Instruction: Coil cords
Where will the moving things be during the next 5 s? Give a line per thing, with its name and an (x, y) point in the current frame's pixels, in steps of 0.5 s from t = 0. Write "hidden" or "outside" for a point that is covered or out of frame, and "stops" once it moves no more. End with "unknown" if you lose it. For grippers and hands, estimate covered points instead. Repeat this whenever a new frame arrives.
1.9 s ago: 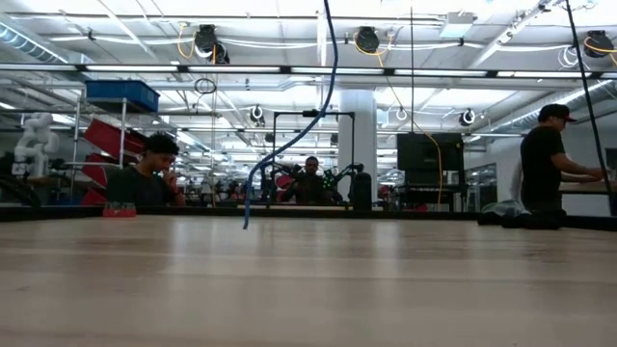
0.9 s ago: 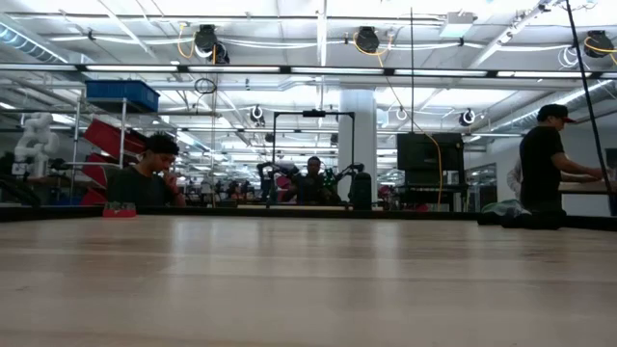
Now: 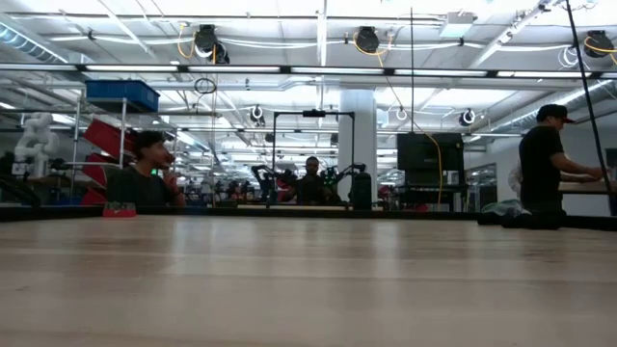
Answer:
blue cord: hidden (379, 120) (372, 131) (362, 129) (365, 130) (357, 127) (346, 127) (342, 132) (343, 144) (345, 149) (348, 145)

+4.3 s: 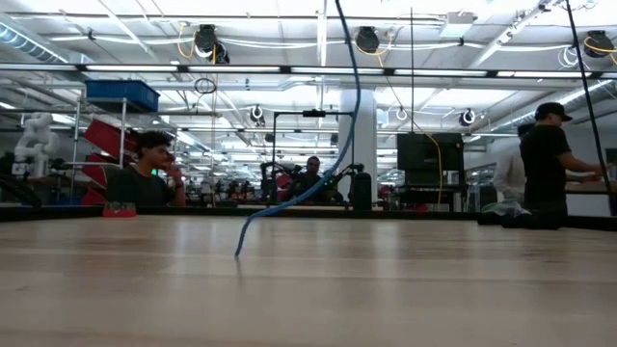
blue cord: (344, 151) (347, 147) (350, 144) (352, 142) (319, 129) hidden (461, 136) (428, 141) (358, 64) (282, 17) (209, 29)

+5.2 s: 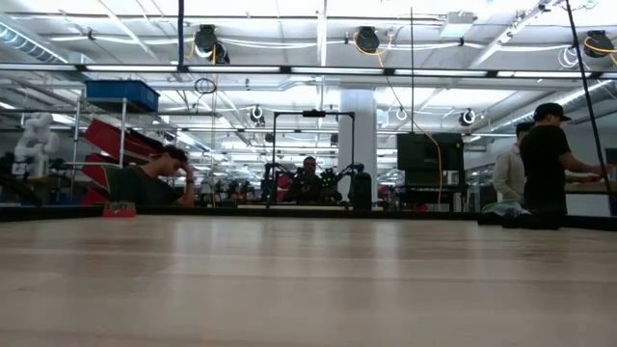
blue cord: (180, 34) (287, 8) (603, 27) (518, 125) (347, 183) (382, 180) (508, 181) (527, 182) (532, 181) (511, 226) (490, 271)

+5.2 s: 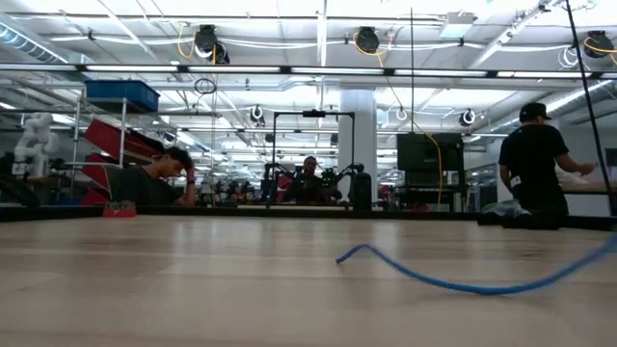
blue cord: (482, 289) (496, 258) (416, 210) (286, 199) (205, 182) (206, 163) (185, 200) (138, 274) (156, 210) (228, 196) (383, 258)

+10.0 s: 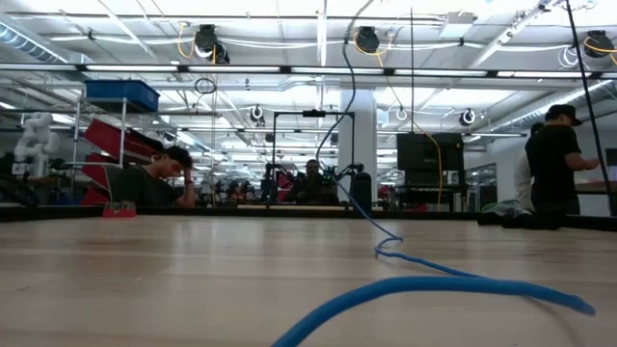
blue cord: (409, 268) (410, 265) (410, 264) (406, 263) (420, 266) (386, 261) (376, 259) (373, 259) (372, 259) (378, 260) (386, 260)

